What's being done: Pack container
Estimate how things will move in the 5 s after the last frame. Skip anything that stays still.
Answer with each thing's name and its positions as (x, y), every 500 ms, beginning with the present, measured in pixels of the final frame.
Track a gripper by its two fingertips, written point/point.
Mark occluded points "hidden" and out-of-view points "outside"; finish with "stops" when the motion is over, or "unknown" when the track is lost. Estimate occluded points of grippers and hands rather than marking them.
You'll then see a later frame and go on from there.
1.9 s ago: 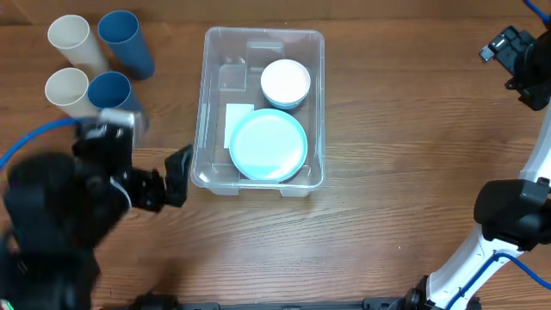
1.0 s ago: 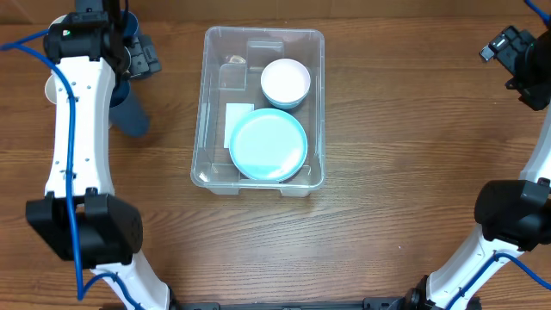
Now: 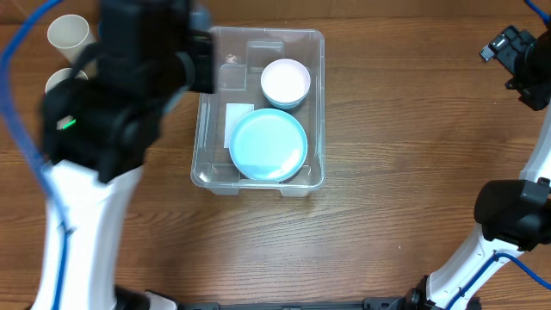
blue cup: (176, 30) hidden (234, 63) (230, 66) stops
blue cup: hidden (126, 44) (126, 44) (126, 44) (126, 44) (126, 44) (126, 44) (126, 44) (127, 31) (141, 21) (202, 42)
robot's left gripper: (199, 41)/(199, 41) (251, 58)/(251, 58) (247, 65)/(247, 65) (241, 69)/(241, 69) (214, 59)/(250, 51) (206, 37)/(246, 31) (137, 17)/(183, 2) (120, 37)/(157, 24) (155, 32)/(155, 32) outside (242, 17)/(242, 17)

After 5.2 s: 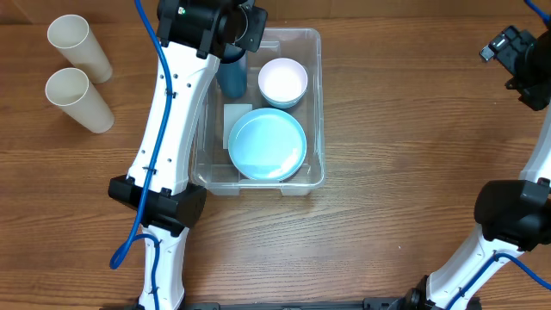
cream cup: (79, 100) (79, 100) (79, 100) (81, 101) (83, 102) (94, 101) (159, 76) (209, 73) (222, 97) stops
robot's left gripper: (244, 25)/(244, 25) (215, 17)/(242, 23) (135, 44)/(172, 40) (70, 86)/(102, 67) (83, 88)/(110, 75) (104, 87)/(104, 87) (130, 26)/(130, 26) (224, 71)/(224, 71) (232, 89)/(232, 89) (229, 95)/(239, 98) (216, 53)/(237, 59)

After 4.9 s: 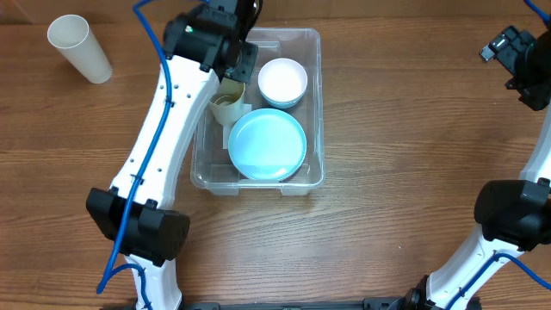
blue cup: hidden hidden (226, 55) (226, 55) (226, 55) (226, 55) (226, 55) (229, 51) (234, 47) (235, 50) (234, 52)
cream cup: (79, 48) (79, 48) (79, 48) (79, 48) (84, 50) (104, 16) (177, 68) (205, 77) (214, 71) (215, 75) (206, 64)
robot's left gripper: (220, 59)/(237, 63) (105, 24)/(152, 10) (80, 23)/(124, 10) (72, 29)/(110, 22) (107, 51)/(107, 50) outside (210, 77)/(210, 77) (222, 74)/(223, 74) (234, 67)/(234, 67) (232, 78)/(232, 78) (221, 64)/(221, 64)

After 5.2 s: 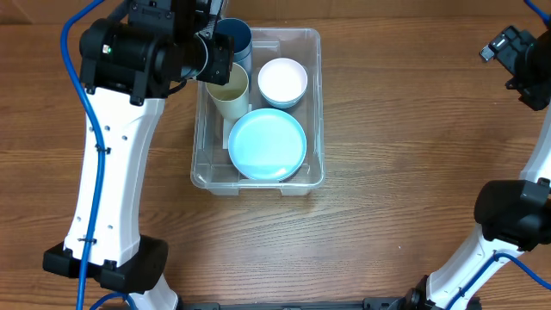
cream cup: (201, 55) (214, 57) (220, 66) (223, 81) stops
robot's left gripper: (221, 57)/(221, 57) (230, 63)/(231, 63) (235, 73)/(235, 73) (226, 71)/(245, 74) (197, 59)/(234, 64) (129, 106)/(197, 111) (114, 165)/(175, 165) (148, 161)/(198, 169) (154, 181)/(198, 185) stops
robot's right gripper: (486, 62)/(522, 97) (486, 62)/(522, 97) (486, 62)/(522, 96) (486, 62)/(522, 97) (486, 62)/(522, 97) (486, 62)/(522, 96) (486, 62)/(522, 96) (486, 62)/(522, 96) (486, 62)/(522, 96) (486, 62)/(522, 96) (429, 56)/(482, 81)

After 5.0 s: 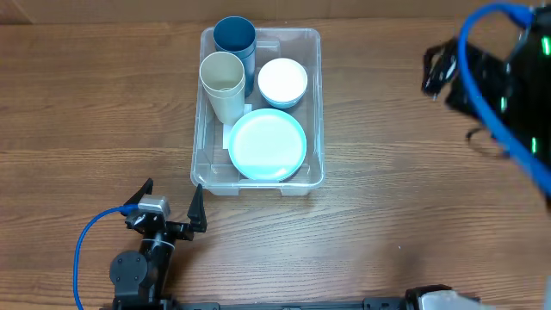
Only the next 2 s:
robot's right gripper: (429, 56)/(482, 81) (407, 132)/(454, 123) (394, 168)/(440, 160) (387, 175)/(431, 172) (387, 175)/(432, 172)

